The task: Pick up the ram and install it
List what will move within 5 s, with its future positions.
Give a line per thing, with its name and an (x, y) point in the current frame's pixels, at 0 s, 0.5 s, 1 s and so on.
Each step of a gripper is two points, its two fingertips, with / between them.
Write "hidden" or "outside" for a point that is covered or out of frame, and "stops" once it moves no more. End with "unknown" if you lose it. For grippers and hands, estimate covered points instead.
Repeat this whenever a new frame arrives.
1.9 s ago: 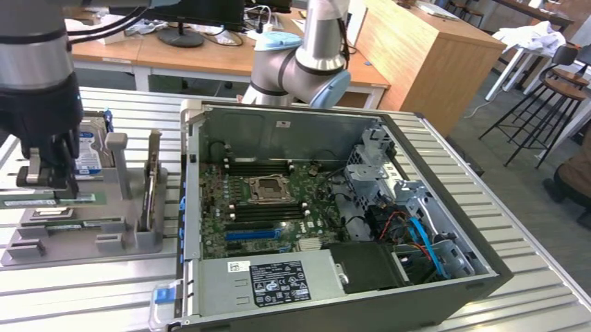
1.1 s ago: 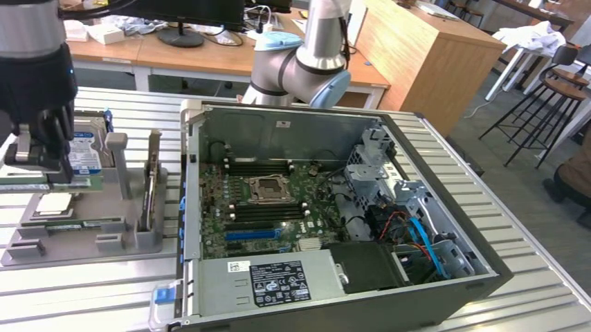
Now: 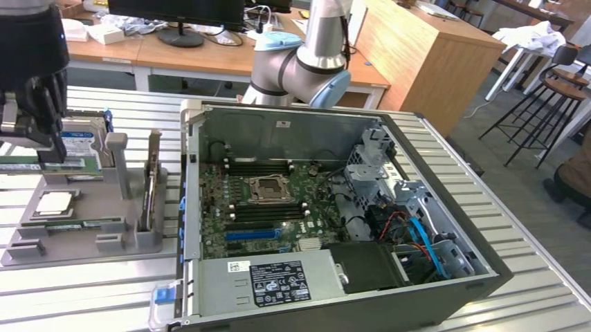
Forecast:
green RAM stick: (34, 165) (32, 159) (29, 154) (27, 148) (24, 142) (24, 141) (25, 141) (25, 140) (26, 140) (30, 139) (35, 138)
gripper: (56, 159)/(55, 160) (53, 152)/(53, 153) (51, 145)/(50, 146) (49, 139)/(48, 140) (47, 135)/(47, 136) (47, 135)/(47, 136) (47, 134)/(46, 135) (47, 133)/(46, 134) (49, 133)/(49, 134) (55, 133)/(55, 134) (61, 131)/(60, 132)

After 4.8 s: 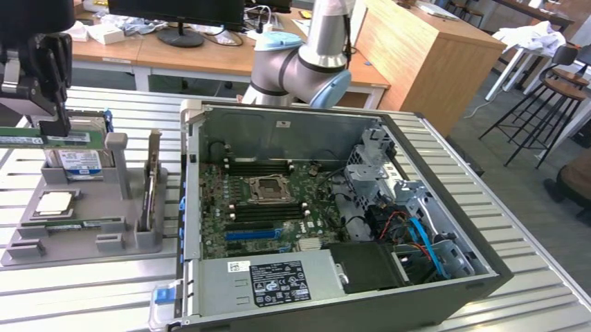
green RAM stick: (33, 138) (37, 136) (40, 135) (42, 135) (50, 135) (57, 135) (64, 135) (80, 136) (99, 136) (117, 137) (135, 138)
gripper: (59, 132)/(58, 133) (64, 130)/(64, 131) (69, 129)/(69, 130) (70, 129)/(70, 130) (72, 129)/(71, 130) (79, 129)/(78, 130) (91, 130)/(91, 130) (107, 130)/(106, 131) (123, 131)/(123, 132) (141, 132)/(141, 132) (159, 132)/(159, 133)

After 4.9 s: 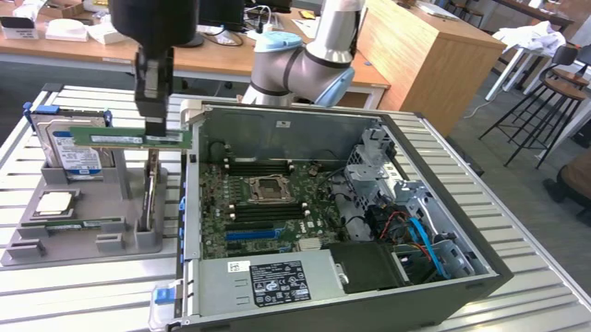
green RAM stick: (132, 137) (149, 138) (165, 139) (182, 140) (198, 140) (213, 140) (228, 141) (243, 142) (258, 142) (271, 143) (284, 143)
gripper: (155, 132)/(155, 133) (172, 133)/(172, 134) (189, 133)/(189, 134) (205, 134)/(205, 135) (219, 135)/(219, 136) (234, 135)/(234, 136) (247, 136)/(248, 137) (263, 137)/(264, 137) (278, 137)/(278, 138) (291, 138)/(291, 139) (304, 139)/(304, 139)

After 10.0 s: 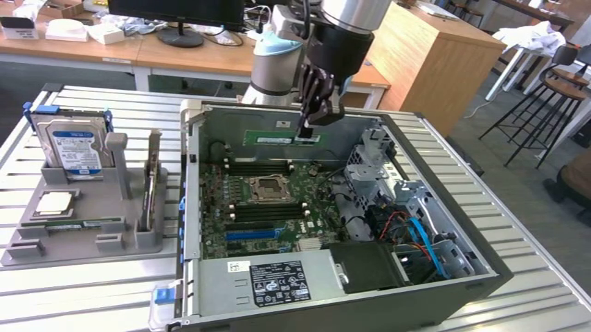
green RAM stick: (284, 138) (283, 144) (282, 150) (281, 155) (280, 160) (280, 160) (280, 160) (280, 160) (279, 163) (279, 167) (278, 171)
gripper: (302, 135)/(302, 136) (301, 139)/(301, 140) (299, 146)/(299, 147) (297, 153)/(297, 154) (296, 156)/(297, 156) (296, 156)/(297, 156) (297, 156)/(297, 157) (297, 157)/(297, 158) (296, 159)/(296, 160) (295, 163)/(295, 164) (294, 167)/(294, 168)

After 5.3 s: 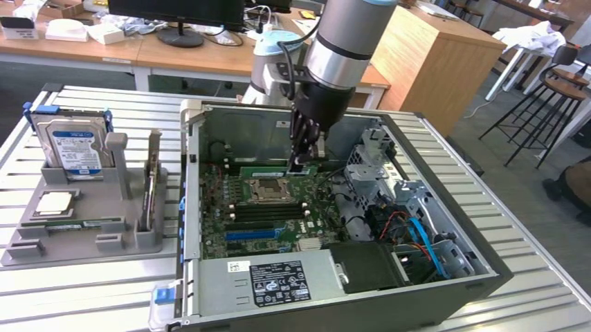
green RAM stick: (278, 172) (278, 173) (278, 175) (277, 179) (277, 181) (276, 184) (275, 187) stops
gripper: (293, 170)/(294, 170) (293, 170)/(293, 171) (293, 172)/(293, 173) (292, 175)/(292, 176) (291, 178)/(292, 179) (291, 181)/(291, 182) (290, 184)/(290, 184) stops

